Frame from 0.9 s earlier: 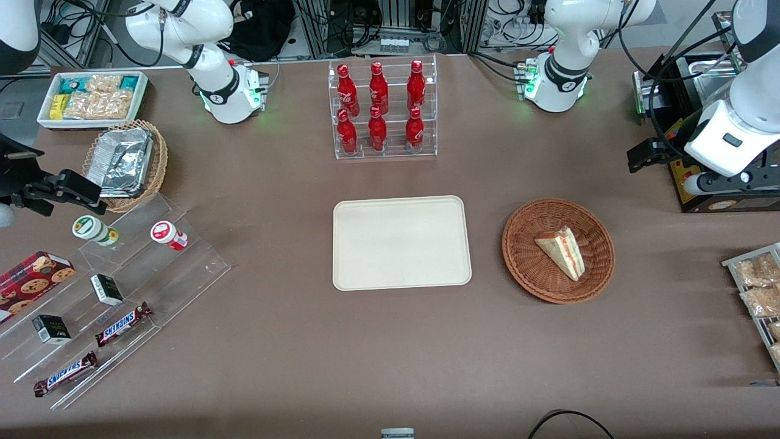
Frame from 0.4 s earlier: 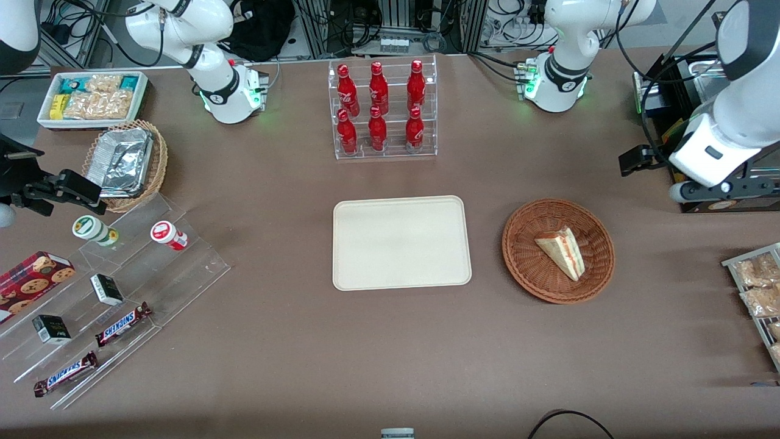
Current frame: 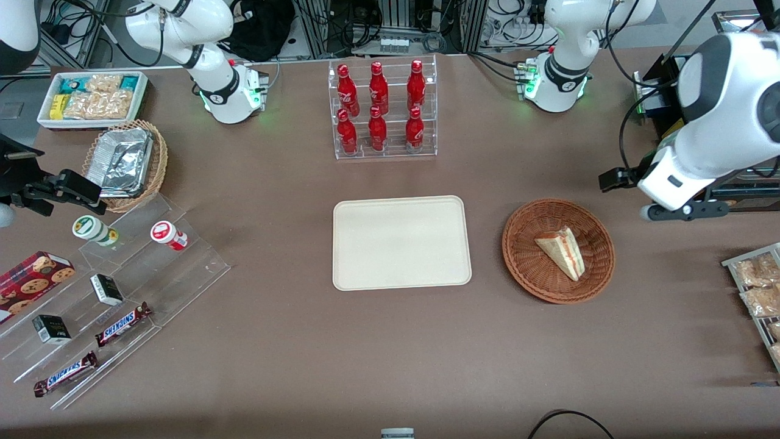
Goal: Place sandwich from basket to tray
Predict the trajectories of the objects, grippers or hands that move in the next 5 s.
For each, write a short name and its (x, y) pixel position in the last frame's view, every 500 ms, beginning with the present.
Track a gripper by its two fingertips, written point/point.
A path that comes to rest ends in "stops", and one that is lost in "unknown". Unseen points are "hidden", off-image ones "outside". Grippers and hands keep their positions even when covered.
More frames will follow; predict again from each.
triangular sandwich: (562, 252) (562, 252) (562, 252) (562, 252) (562, 252) (562, 252) (563, 243) (537, 234) (494, 236) (442, 242) (409, 242)
gripper: (605, 188)/(648, 185) (582, 213)/(619, 210) (569, 226)/(602, 215) (560, 241)/(586, 222) (554, 247)/(575, 224) (552, 249)/(568, 232) (564, 240)/(568, 235) (538, 221)/(543, 219) (491, 220)/(496, 219) (438, 230)/(443, 229) (403, 229)/(408, 228)

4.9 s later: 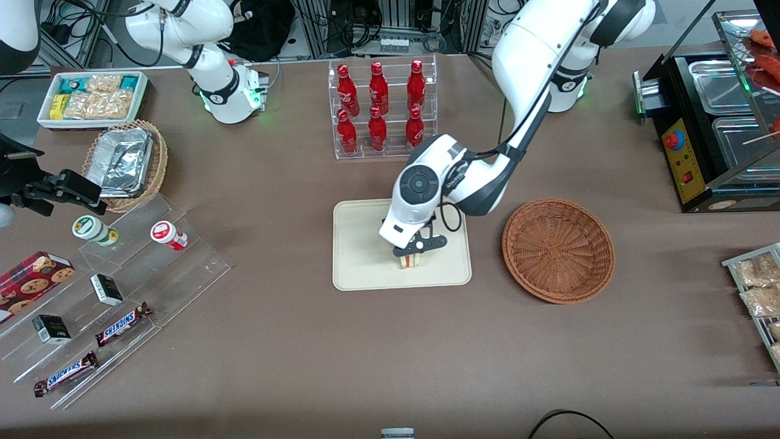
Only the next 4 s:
gripper: (405, 228)/(410, 227) (405, 234)/(409, 232) (401, 232)/(406, 231) (394, 231)/(408, 228) (391, 228)/(424, 221) (435, 225)/(471, 214) (483, 233)/(521, 220) (530, 223)/(570, 212) (568, 202)/(611, 196)

